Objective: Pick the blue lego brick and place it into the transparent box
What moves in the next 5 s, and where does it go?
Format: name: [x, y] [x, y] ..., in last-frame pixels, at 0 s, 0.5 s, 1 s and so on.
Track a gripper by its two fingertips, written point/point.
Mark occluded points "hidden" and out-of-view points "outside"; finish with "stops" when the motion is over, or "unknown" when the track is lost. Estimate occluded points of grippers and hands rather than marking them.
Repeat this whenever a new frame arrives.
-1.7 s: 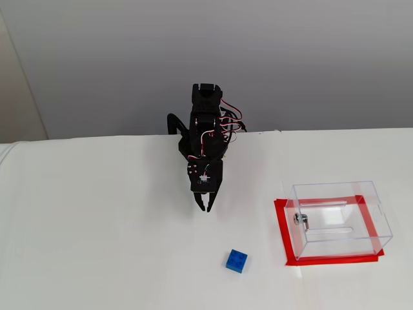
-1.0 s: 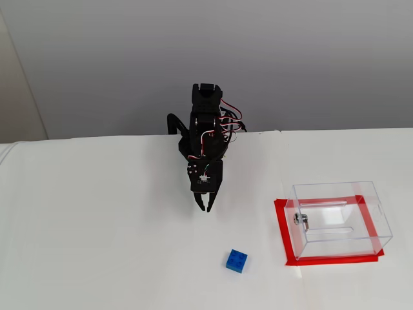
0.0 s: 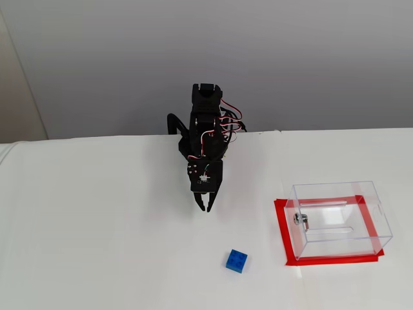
gripper: [206, 210]/[206, 210] [206, 210]/[206, 210] [206, 210]/[206, 210] [206, 210]/[206, 210] [206, 210]/[206, 210] [206, 210]/[206, 210] [206, 210]/[206, 210] [209, 210]/[208, 210] [221, 208]/[221, 208] [231, 203]/[231, 203] [237, 208]/[237, 208]

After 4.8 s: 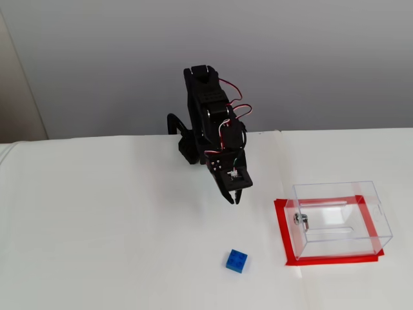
gripper: [235, 205]/[235, 205] [240, 215]/[239, 215] [243, 231]/[243, 231] [246, 243]/[246, 243] [245, 251]/[245, 251] [243, 251]/[232, 248] [240, 253]/[219, 246] [242, 261]/[222, 254] [248, 265]/[227, 259] [248, 265]/[228, 258] [248, 266]/[235, 262]

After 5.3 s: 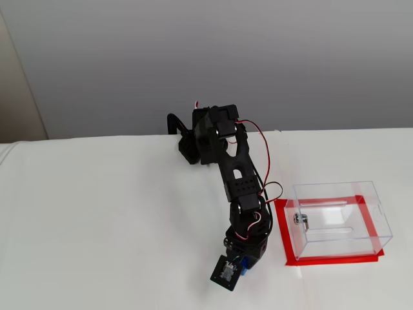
blue lego brick: [239, 264] [244, 267] [252, 262] [259, 228] [280, 203] [326, 195] [352, 194] [350, 204] [350, 210] [352, 214] [352, 214]
gripper: [248, 266]/[238, 262] [251, 271]/[240, 267] [260, 267]/[248, 266] [268, 240]/[254, 242] [279, 215]/[265, 219] [330, 201]/[320, 208] [360, 193]/[353, 201] [361, 191]/[354, 200] [361, 191]/[348, 208] [358, 197]/[351, 205] [332, 203]/[332, 203]

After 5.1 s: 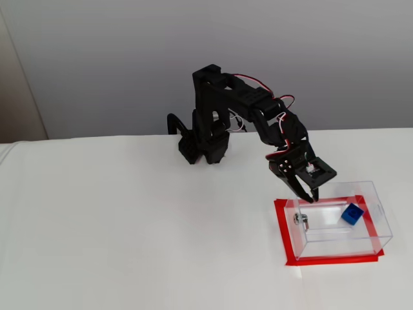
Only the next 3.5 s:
gripper: [322, 204]/[322, 204] [261, 203]/[261, 203] [225, 200]/[225, 200] [214, 208]/[214, 208] [209, 211]/[209, 211] stops

